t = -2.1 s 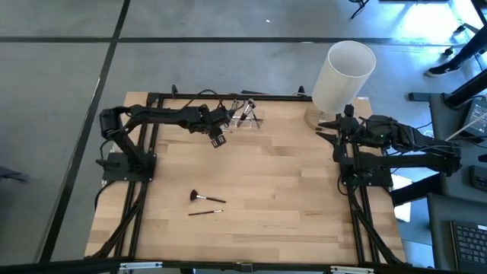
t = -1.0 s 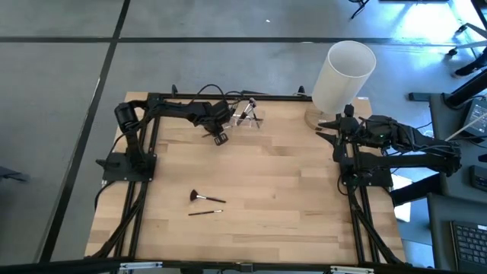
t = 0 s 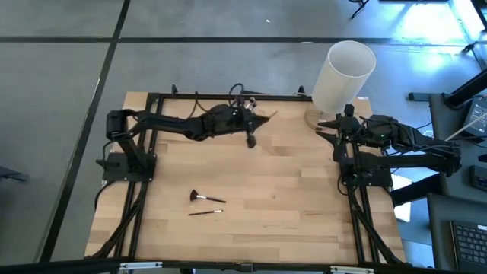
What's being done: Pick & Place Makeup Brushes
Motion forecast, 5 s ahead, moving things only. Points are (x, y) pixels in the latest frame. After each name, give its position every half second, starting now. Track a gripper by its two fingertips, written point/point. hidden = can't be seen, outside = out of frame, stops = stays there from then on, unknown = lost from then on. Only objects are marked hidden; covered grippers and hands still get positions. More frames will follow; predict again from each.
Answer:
thin makeup brush: (266, 121) (261, 109) (258, 110) (263, 113) stops
fan-shaped makeup brush: (207, 198) (207, 198) (207, 198) (207, 198) (207, 198) (207, 198) (207, 198) (207, 198) (208, 196) (210, 191) (212, 186)
robot's left gripper: (268, 119)/(268, 120) (264, 103)/(265, 104) (259, 103)/(261, 104) (258, 102)/(262, 106) (243, 134)/(247, 139) (212, 179)/(216, 184) (206, 190)/(207, 197) (201, 197)/(201, 202) (206, 177)/(205, 178) (219, 147)/(219, 147) (208, 168)/(208, 169)
robot's right gripper: (315, 132)/(317, 125) (315, 132)/(317, 125) (315, 133)/(317, 125) (315, 133)/(317, 125) (315, 133)/(317, 126) (311, 134)/(313, 126) (304, 135)/(306, 128) (304, 135)/(306, 127) (304, 135)/(306, 127) (304, 135)/(306, 128) (288, 147)/(288, 140)

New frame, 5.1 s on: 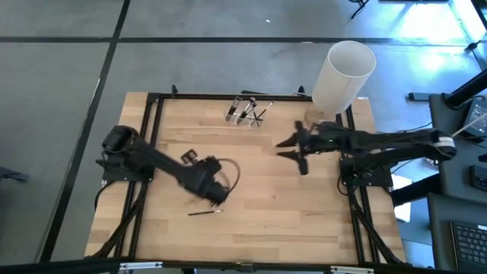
fan-shaped makeup brush: (212, 185) (211, 185) (210, 185) (212, 184) (215, 182) (217, 181) (219, 181) (222, 180) (226, 179) (224, 169) (237, 145)
robot's left gripper: (207, 165)/(207, 166) (193, 163)/(196, 165) (174, 141)/(182, 145) (178, 137)/(184, 140) (178, 138)/(183, 141) (176, 144)/(181, 147) (179, 143)/(184, 146) (179, 138)/(184, 141) (179, 138)/(184, 141) (179, 141)/(184, 144) (183, 138)/(189, 141)
robot's right gripper: (279, 152)/(279, 145) (236, 177)/(235, 170) (209, 188)/(208, 181) (208, 186)/(208, 180) (215, 180)/(215, 179) (221, 164)/(221, 164) (235, 173)/(235, 173) (232, 181)/(231, 175) (241, 181)/(241, 180) (239, 170)/(239, 169) (245, 144)/(245, 142)

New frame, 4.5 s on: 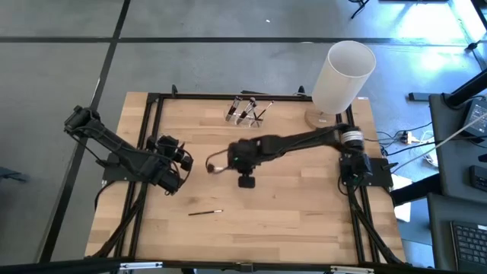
fan-shaped makeup brush: (224, 169) (237, 145) (243, 138) (245, 144) (251, 145) (246, 150) (244, 151) (246, 140) (247, 127) (249, 113) (261, 101)
robot's left gripper: (179, 141)/(184, 144) (183, 138)/(189, 141) (210, 138)/(215, 142) (242, 140)/(246, 144) (252, 140)/(254, 145) (242, 138)/(245, 143) (241, 135)/(245, 139) (243, 144)/(247, 148) (242, 150)/(244, 152) (245, 131)/(247, 132) (254, 93)/(255, 94)
robot's right gripper: (239, 170)/(239, 169) (245, 144)/(245, 142) (248, 144)/(249, 143) (249, 151)/(249, 150) (249, 150)/(249, 149) (250, 149)/(250, 148) (262, 135)/(262, 134) (299, 124)/(299, 123) (305, 125)/(305, 124) (312, 124)/(312, 122) (315, 123)/(315, 122)

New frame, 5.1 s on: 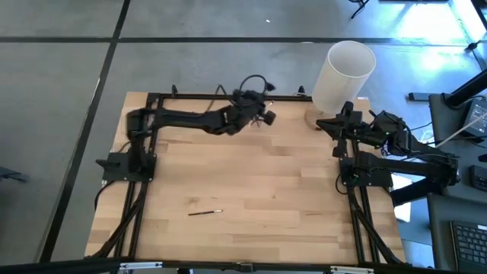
fan-shaped makeup brush: (263, 98) (263, 102) (263, 106) (263, 110) stops
thin makeup brush: (206, 212) (206, 212) (206, 212) (206, 212) (206, 212) (206, 212) (206, 212) (206, 212) (206, 213) hidden (267, 113)
robot's left gripper: (262, 94)/(264, 95) (270, 97)/(271, 98) (265, 96)/(266, 97) (262, 99)/(265, 100) (254, 110)/(258, 115) (222, 185)/(224, 190) (216, 214)/(217, 219) (214, 209)/(215, 214) (213, 211)/(213, 213) (223, 197)/(223, 198) (257, 141)/(257, 142)

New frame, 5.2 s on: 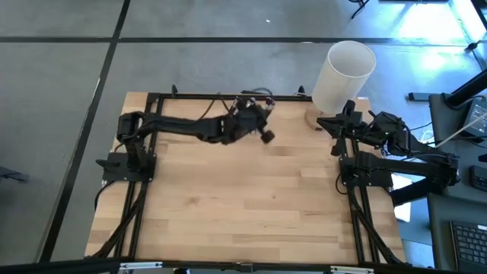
thin makeup brush: (267, 113) (264, 103) (262, 111) hidden (261, 113) stops
robot's left gripper: (268, 112)/(269, 113) (267, 98)/(268, 98) (265, 98)/(267, 100) (266, 97)/(271, 102) (262, 125)/(265, 130) (240, 130)/(243, 134) (220, 134)/(223, 136) (216, 137)/(217, 140) (201, 139)/(201, 141) (195, 142)/(195, 142) (195, 149)/(195, 149)
robot's right gripper: (315, 121)/(316, 120) (316, 119)/(317, 117) (316, 119)/(317, 118) (316, 119)/(317, 118) (294, 132)/(295, 131) (272, 150)/(272, 149) (272, 153)/(272, 152) (259, 169)/(259, 169) (280, 164)/(280, 164) (302, 155)/(302, 155) (308, 156)/(308, 156)

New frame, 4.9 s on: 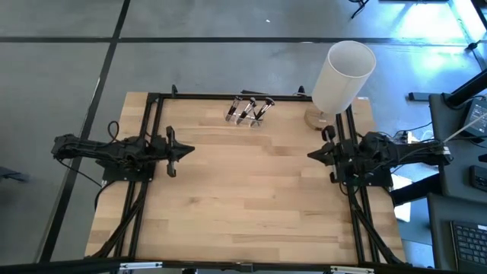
robot's right gripper: (308, 156)/(308, 156) (307, 157)/(307, 157) (304, 157)/(304, 157) (304, 156)/(304, 156) (302, 157)/(302, 156) (303, 142)/(303, 141) (302, 145)/(302, 144) stops

